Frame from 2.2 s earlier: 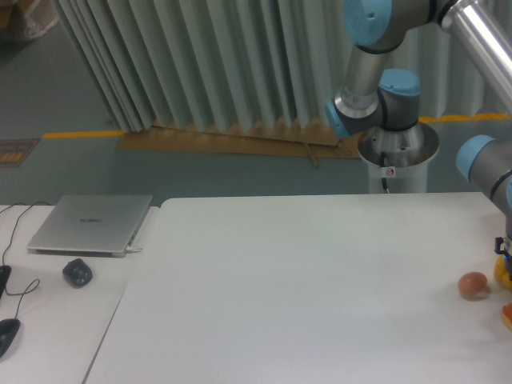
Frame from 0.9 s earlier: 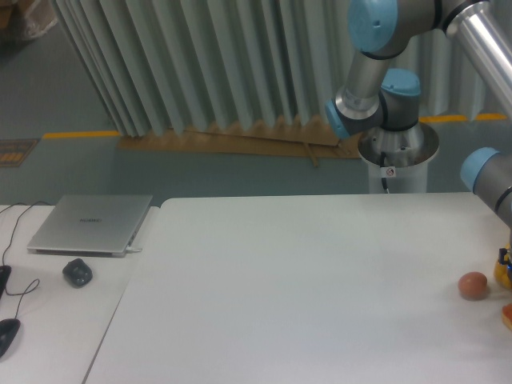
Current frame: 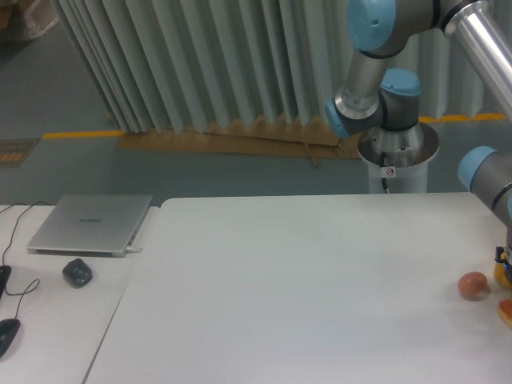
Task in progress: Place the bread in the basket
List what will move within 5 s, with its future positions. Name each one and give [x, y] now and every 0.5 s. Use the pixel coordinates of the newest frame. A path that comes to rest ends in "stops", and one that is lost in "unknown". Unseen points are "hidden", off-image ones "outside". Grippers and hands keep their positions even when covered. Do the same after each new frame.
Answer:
bread with orange-brown crust: [508, 314] [508, 313] [508, 312] [507, 307] [506, 287] [505, 266] hidden hidden hidden hidden hidden

